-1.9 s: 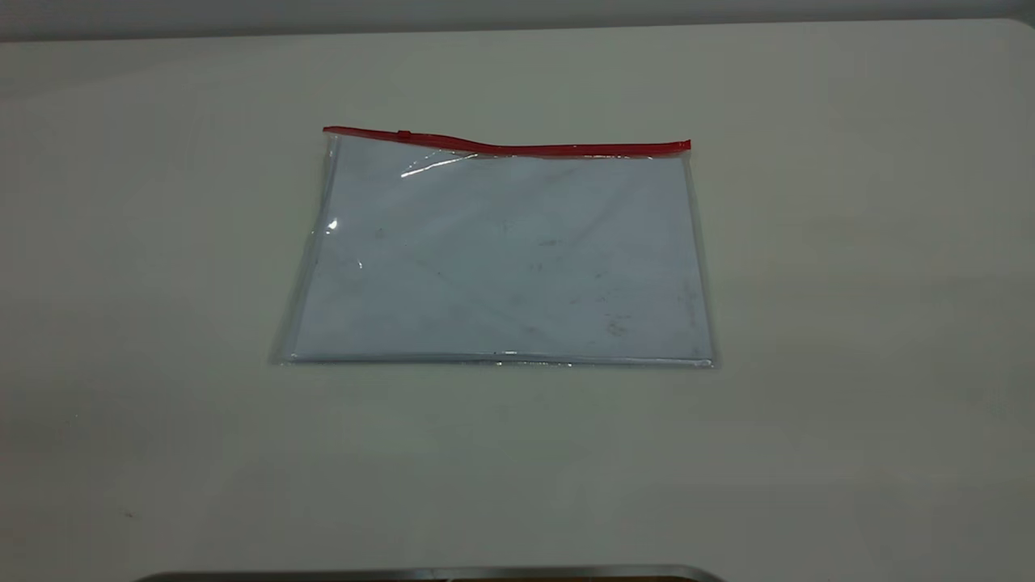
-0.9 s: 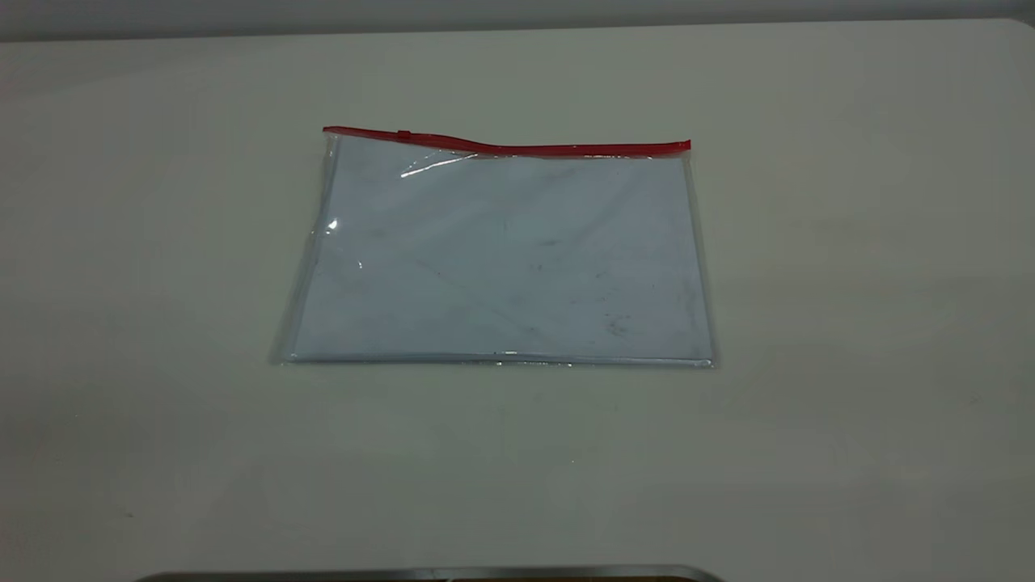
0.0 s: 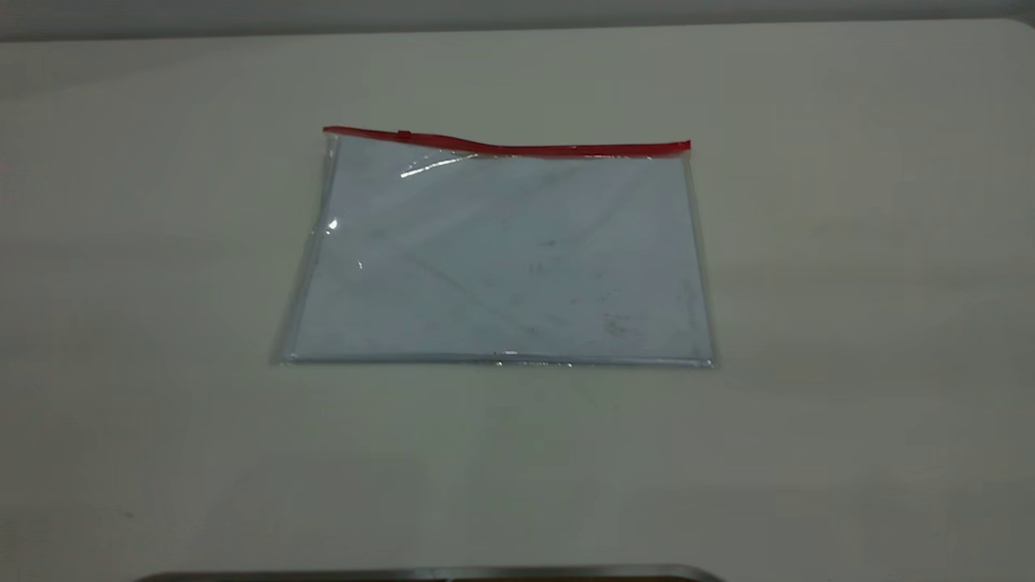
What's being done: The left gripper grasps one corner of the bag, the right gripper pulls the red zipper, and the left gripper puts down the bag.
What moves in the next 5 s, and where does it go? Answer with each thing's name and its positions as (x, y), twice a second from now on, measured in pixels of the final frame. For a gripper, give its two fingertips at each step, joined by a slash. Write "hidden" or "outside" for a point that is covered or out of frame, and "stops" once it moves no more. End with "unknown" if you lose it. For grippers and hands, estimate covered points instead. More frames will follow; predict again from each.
clear plastic bag with red zipper: (501, 252) (501, 252) (501, 252) (501, 252) (501, 252) (501, 252) (501, 252) (507, 249) (508, 216) (564, 265) (601, 288)
robot's left gripper: outside outside outside (165, 75)/(226, 70) (263, 123)/(310, 118) (313, 153)/(355, 143) (333, 170)/(372, 157) (374, 150)/(380, 147) (405, 71)/(406, 73) (481, 107)/(480, 111) (539, 123)/(537, 127)
robot's right gripper: outside outside outside outside outside outside outside outside outside (768, 49)/(808, 31) (625, 107)/(654, 85)

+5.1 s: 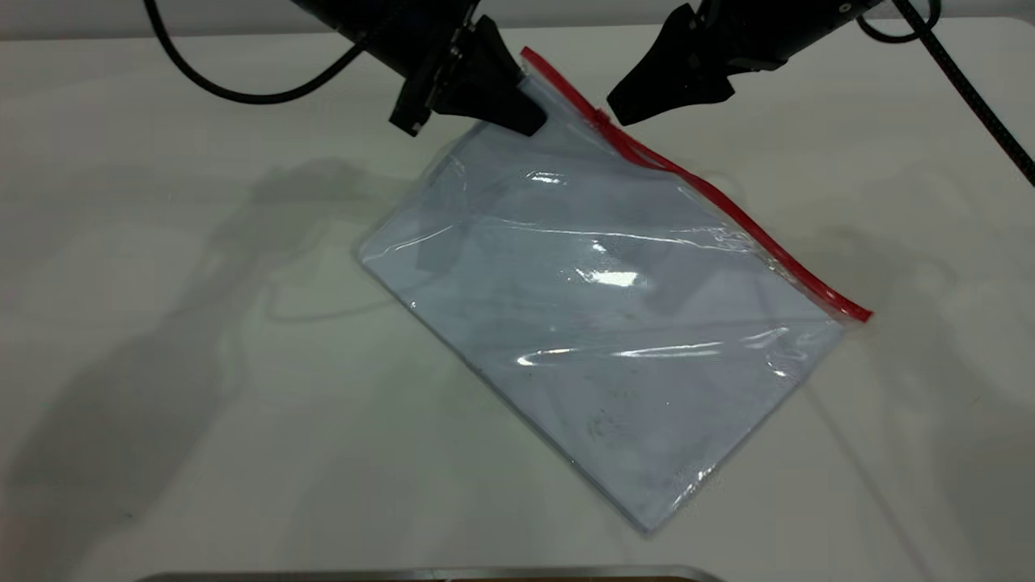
clear plastic bag with red zipper: (606, 291) (636, 289) (636, 290) (634, 291) (589, 257) (559, 238) (551, 247) (541, 254) stops
robot's left gripper: (545, 120)/(544, 125) (580, 104)/(579, 108) (580, 104)/(579, 109) (578, 101)/(576, 105) (524, 64)/(523, 68) (473, 55)/(473, 59) (468, 65)/(467, 69) (453, 53)/(458, 68) (401, 15)/(420, 35) outside outside
robot's right gripper: (619, 107)/(649, 86) (606, 119)/(636, 101) (618, 104)/(626, 100) (636, 122)/(638, 121) (672, 156)/(675, 154) (727, 200)/(730, 198) (823, 263)/(828, 261) (818, 249)/(850, 235) (796, 169)/(841, 145) outside outside

